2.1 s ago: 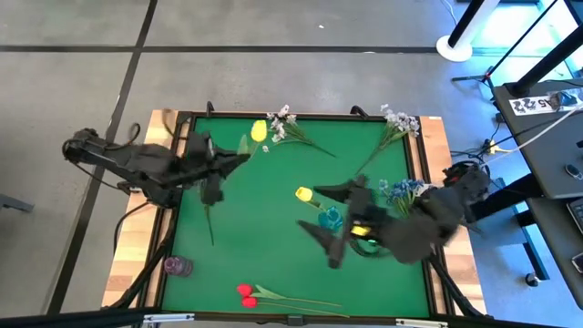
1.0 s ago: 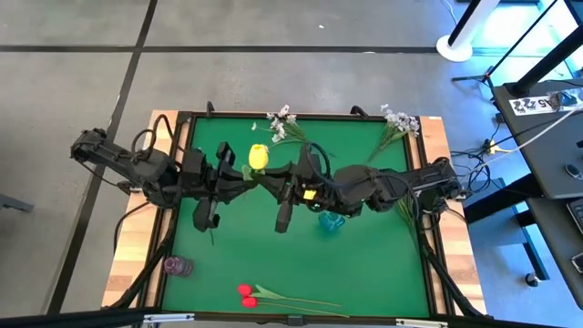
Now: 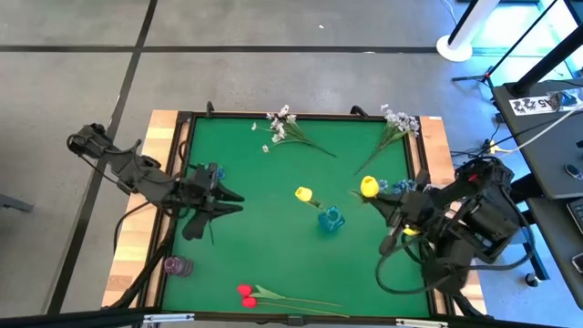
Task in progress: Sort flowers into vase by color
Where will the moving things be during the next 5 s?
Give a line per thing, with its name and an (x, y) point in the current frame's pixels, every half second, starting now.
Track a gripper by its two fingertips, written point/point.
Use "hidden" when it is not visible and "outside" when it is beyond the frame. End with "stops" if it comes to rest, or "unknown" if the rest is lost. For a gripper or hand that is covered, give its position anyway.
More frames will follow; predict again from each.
yellow tulip: (367, 193) (336, 209) (359, 184) (350, 188) (338, 196) (325, 190) stops
white flower bunch: (391, 134) (391, 134) (391, 134) (391, 134) (391, 134) (390, 134) (389, 135) (388, 136) hidden (351, 161) (345, 155)
robot's left gripper: (243, 201)/(241, 209) (254, 198)/(255, 204) (257, 184)/(258, 189) (269, 169)/(271, 173) (272, 147)/(275, 150) (254, 117)/(258, 120) (253, 122)/(256, 126) (236, 129)/(239, 134) (236, 127)/(239, 132) (233, 131)/(236, 136) (239, 130)/(242, 134)
robot's right gripper: (363, 194)/(363, 193) (339, 206)/(339, 206) (360, 185)/(360, 185) (350, 189)/(350, 189) (360, 197)/(358, 181) (373, 155)/(387, 152) (368, 135)/(381, 141) (372, 138)/(380, 145) (353, 163)/(356, 164) (349, 156)/(362, 158) (348, 132)/(349, 132)

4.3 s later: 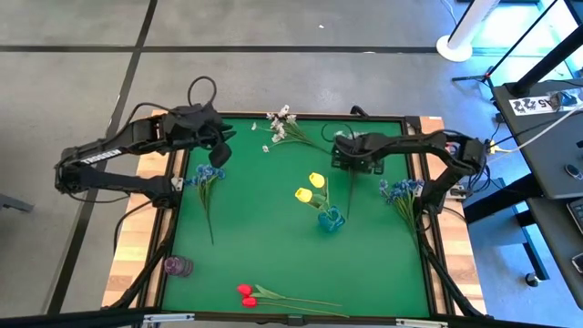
white flower bunch: (353, 164) (347, 158) (341, 151) (331, 164) (333, 176) (333, 188) (334, 193) stops
white flower bunch: (290, 133) (290, 133) (290, 133) (290, 133) (290, 133) (290, 133) (290, 133) (290, 133) (290, 133) (309, 138) (324, 147)
robot's left gripper: (232, 128)/(235, 133) (234, 132)/(237, 136) (249, 157)/(249, 162) (245, 178)/(245, 182) (240, 180)/(241, 183) (230, 168)/(232, 172) (220, 158)/(223, 162) (219, 146)/(222, 150) (219, 134)/(223, 138) (223, 119)/(227, 123) (229, 128)/(232, 132)
robot's right gripper: (347, 166)/(357, 169) (353, 152)/(356, 153) (335, 132)/(335, 132) (326, 167)/(327, 166) (325, 184)/(326, 181) (346, 205)/(349, 186) (367, 160)/(378, 145) (318, 121)/(328, 112) (315, 151)/(322, 142) (337, 155)/(338, 154) (353, 163)/(358, 155)

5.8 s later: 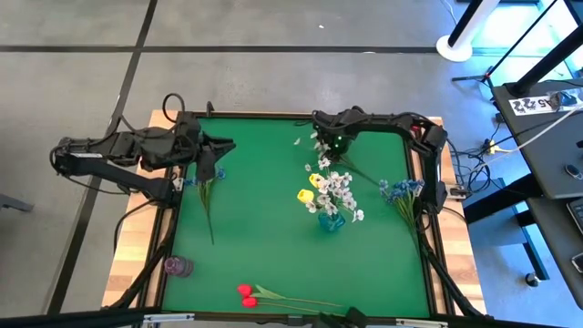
white flower bunch: (333, 154) (306, 115) (330, 123) (367, 143) (404, 163) (406, 181) (374, 199) (360, 201) (353, 201) (355, 200) (360, 199)
robot's left gripper: (232, 141)/(234, 145) (230, 158)/(232, 162) (231, 158)/(232, 163) (231, 169)/(230, 174) (237, 176)/(237, 182) (237, 181)/(235, 188) (247, 195)/(245, 201) (246, 198)/(243, 204) (245, 196)/(242, 200) (248, 191)/(246, 194) (238, 156)/(240, 159)
robot's right gripper: (332, 161)/(336, 155) (309, 126)/(309, 126) (301, 102)/(301, 102) (318, 141)/(318, 141) (383, 170)/(383, 170) (394, 192)/(394, 192) (365, 203)/(365, 203) (352, 203)/(352, 203) (345, 207)/(345, 204) (354, 206)/(352, 190) (355, 210)/(354, 190)

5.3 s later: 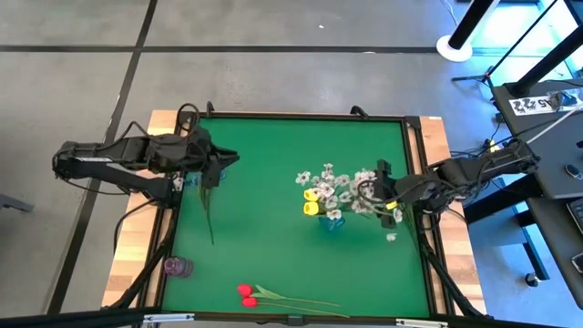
blue flower bunch: (206, 191) (206, 191) (206, 191) (209, 191) (217, 190) (239, 175) (240, 192) (194, 223) (148, 254) (141, 259) (143, 259)
robot's left gripper: (236, 154)/(238, 157) (227, 161)/(231, 163) (208, 181)/(214, 183) (206, 192)/(211, 193) (222, 187)/(222, 187) (237, 180)/(237, 180) (234, 198)/(234, 198) (189, 237)/(189, 237) (143, 262)/(143, 262) stops
robot's right gripper: (357, 209)/(356, 189) (373, 200)/(374, 179) (386, 180)/(389, 160) (385, 185)/(387, 165) (383, 182)/(386, 162) (381, 181)/(385, 162) (383, 189)/(385, 169) (374, 198)/(374, 181) (337, 221)/(339, 216) (324, 237)/(325, 235) (323, 230)/(324, 228)

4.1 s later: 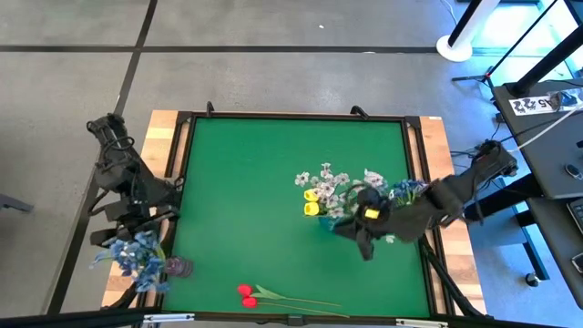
blue flower bunch: (138, 260) (141, 259) (144, 259) (166, 254) (163, 252) (157, 257) stops
robot's left gripper: (142, 262)/(142, 262) (138, 257)/(138, 257) (147, 259)/(147, 259) (164, 257)/(164, 257) (164, 249)/(158, 251) (142, 248)/(134, 250) (138, 212)/(133, 214) (174, 188)/(168, 194) (220, 174)/(220, 181) (256, 159)/(260, 163) (253, 143)/(257, 146)
robot's right gripper: (332, 229)/(334, 226) (324, 236)/(325, 234) (322, 229)/(324, 227) (319, 214)/(321, 213) (319, 207)/(325, 202) (317, 207)/(328, 197) (316, 197)/(328, 186) (310, 183)/(321, 165) (364, 128)/(380, 120) (399, 120)/(414, 116) (396, 170)/(407, 164)

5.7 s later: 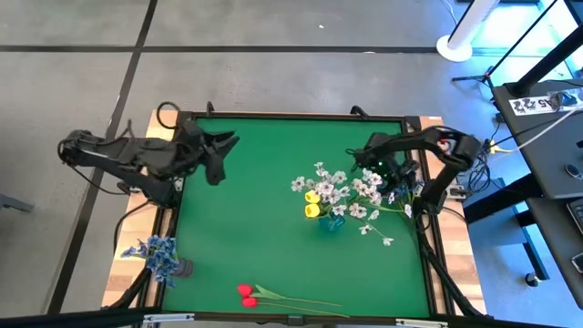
blue flower bunch: (404, 203) (391, 194) (355, 134) (304, 152) (253, 170) (238, 169) (234, 163) (229, 157) (164, 158) (150, 194) (146, 191)
robot's left gripper: (234, 133)/(238, 138) (232, 140)/(235, 145) (230, 134)/(232, 139) (221, 129)/(224, 136) (227, 162)/(226, 173) (237, 184)/(227, 193) (252, 185)/(246, 192) (240, 184)/(239, 184) (173, 188)/(173, 188) (167, 237)/(167, 237) (152, 205)/(152, 205)
robot's right gripper: (400, 200)/(411, 190) (387, 197)/(391, 193) (349, 129)/(350, 129) (296, 105)/(296, 105) (244, 165)/(243, 164) (243, 172)/(243, 171) (243, 163)/(243, 161) (258, 170)/(255, 145) (284, 196)/(277, 167) (257, 194)/(262, 174) (247, 227)/(254, 207)

